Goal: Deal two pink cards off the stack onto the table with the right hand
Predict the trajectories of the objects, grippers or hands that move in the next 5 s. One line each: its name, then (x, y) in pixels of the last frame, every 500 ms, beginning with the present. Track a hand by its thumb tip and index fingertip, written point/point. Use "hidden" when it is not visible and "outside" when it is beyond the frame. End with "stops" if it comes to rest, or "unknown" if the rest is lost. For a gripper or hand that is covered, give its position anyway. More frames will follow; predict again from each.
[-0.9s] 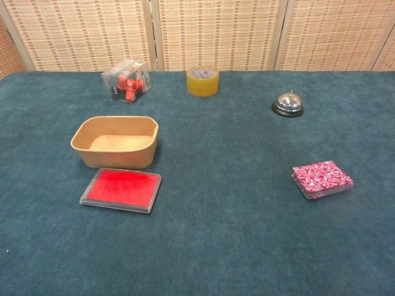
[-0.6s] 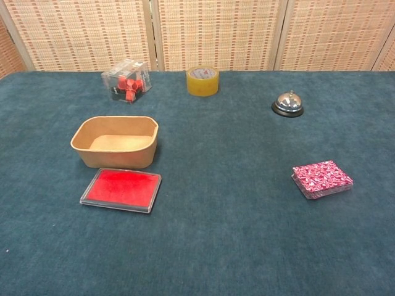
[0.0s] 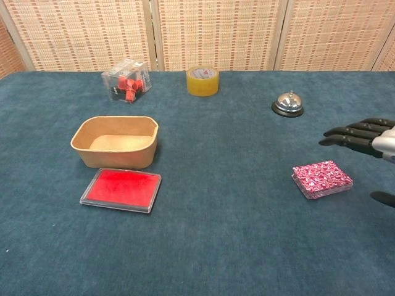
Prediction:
pink patterned card: (323, 176) (323, 176) (323, 176) (324, 177) (325, 177) (325, 175) (317, 171) (283, 174) (244, 200) (249, 201) (249, 201)
right robot hand: (372, 195)/(320, 142) (334, 194)/(294, 152) (331, 192)/(298, 161) (332, 191)/(304, 167) (333, 192)/(307, 169) (333, 190)/(307, 167) (323, 185)/(299, 161) (289, 189)/(264, 163) (261, 211)/(231, 178) (295, 197)/(252, 148) (348, 196)/(302, 152)

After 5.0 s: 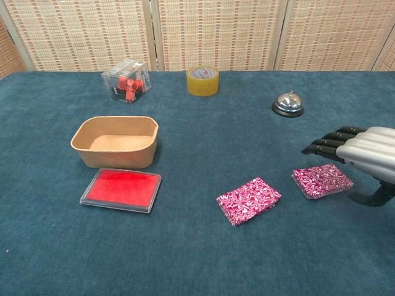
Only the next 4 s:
pink patterned card: (322, 181) (322, 181) (324, 181) (323, 180) (324, 178) (303, 161) (260, 153) (260, 158) (260, 158)
right robot hand: (349, 195)/(302, 152) (333, 196)/(298, 162) (330, 196)/(304, 171) (329, 195)/(303, 170) (328, 193)/(303, 168) (308, 176)/(283, 150) (264, 166)/(246, 142) (270, 168)/(241, 128) outside

